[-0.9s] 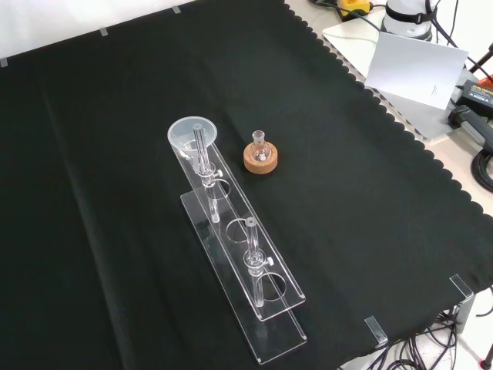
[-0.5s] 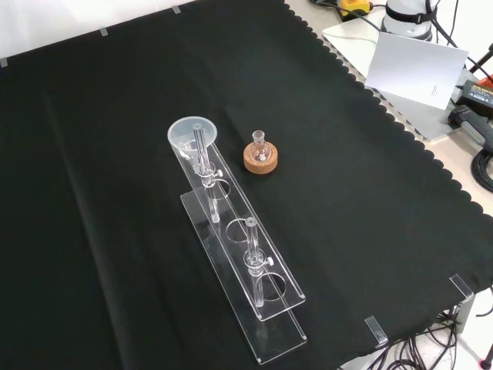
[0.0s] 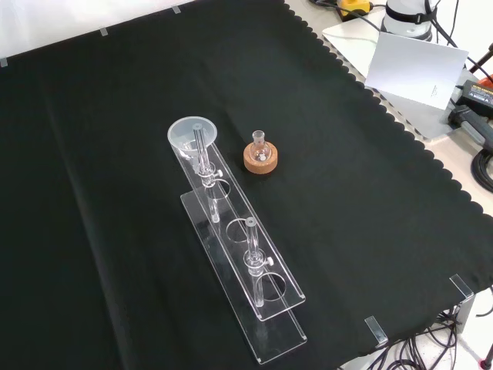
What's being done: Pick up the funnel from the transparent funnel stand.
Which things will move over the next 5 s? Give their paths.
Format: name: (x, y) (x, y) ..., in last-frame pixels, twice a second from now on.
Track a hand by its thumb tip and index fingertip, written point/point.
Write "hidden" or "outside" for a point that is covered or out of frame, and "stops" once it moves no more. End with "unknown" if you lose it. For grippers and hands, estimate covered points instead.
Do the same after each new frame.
five-fingered robot hand: outside outside outside (216, 5)/(157, 0) (211, 33)/(150, 27) (220, 61)/(152, 54) (227, 87)/(152, 81) (234, 110)/(157, 106) (237, 122)/(161, 121) (238, 128)/(162, 130) (239, 134)/(162, 137)

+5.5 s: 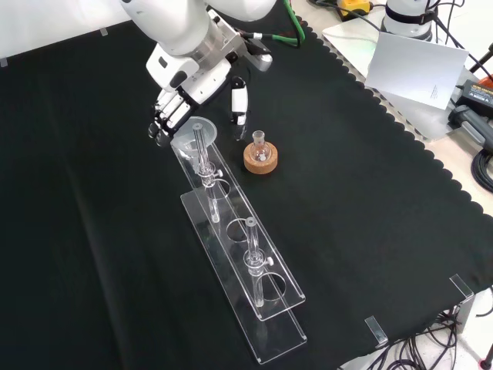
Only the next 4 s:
translucent plastic funnel: (193, 140) (193, 140) (193, 140) (193, 140) (193, 139) (199, 137) (202, 131) (202, 108) (199, 87)
five-fingered robot hand: (239, 139)/(163, 144) (238, 140)/(160, 147) (234, 143)/(159, 153) (231, 140)/(159, 150) (233, 143)/(160, 153) (232, 142)/(170, 149) (232, 135)/(176, 138) (232, 114)/(174, 111) (230, 95)/(169, 90)

